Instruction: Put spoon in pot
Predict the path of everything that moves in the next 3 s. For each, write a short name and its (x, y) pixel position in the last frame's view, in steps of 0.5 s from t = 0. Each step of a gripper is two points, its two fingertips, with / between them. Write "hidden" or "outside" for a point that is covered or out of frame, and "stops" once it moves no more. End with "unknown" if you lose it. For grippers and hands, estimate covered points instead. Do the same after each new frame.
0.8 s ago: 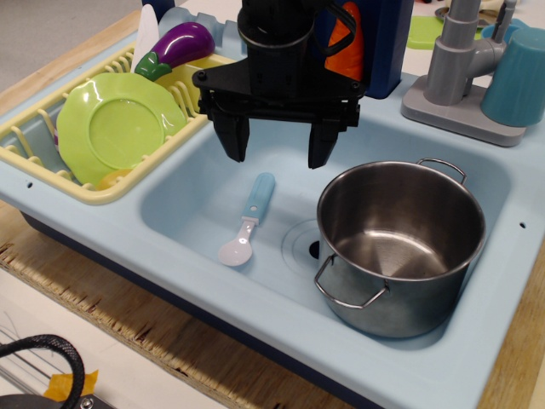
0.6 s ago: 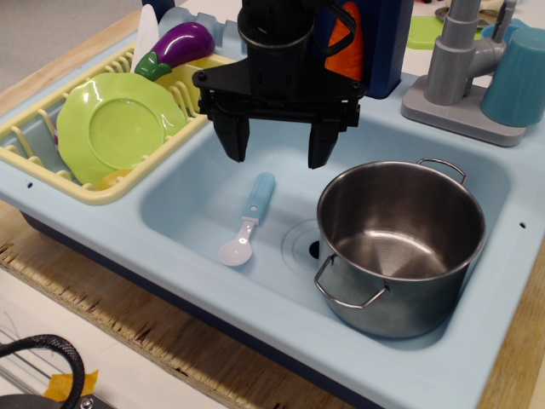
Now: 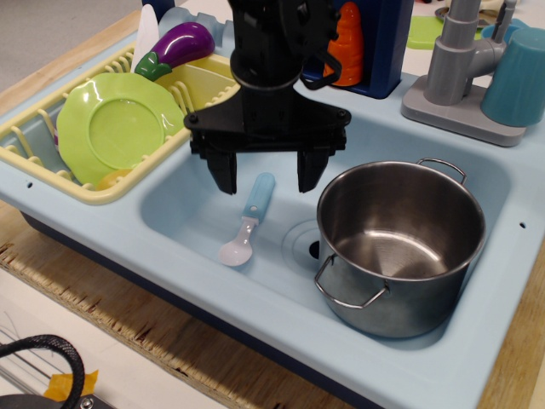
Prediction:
white spoon with blue handle: (250, 219) (252, 220) (266, 223) (280, 225) (271, 234) (267, 166) (312, 124)
black gripper: (231, 193)/(305, 192) (231, 207)/(299, 200) (251, 204)/(298, 200) (270, 201)/(296, 199) (261, 209)/(288, 208) (257, 138)/(283, 140) (293, 94)/(320, 92)

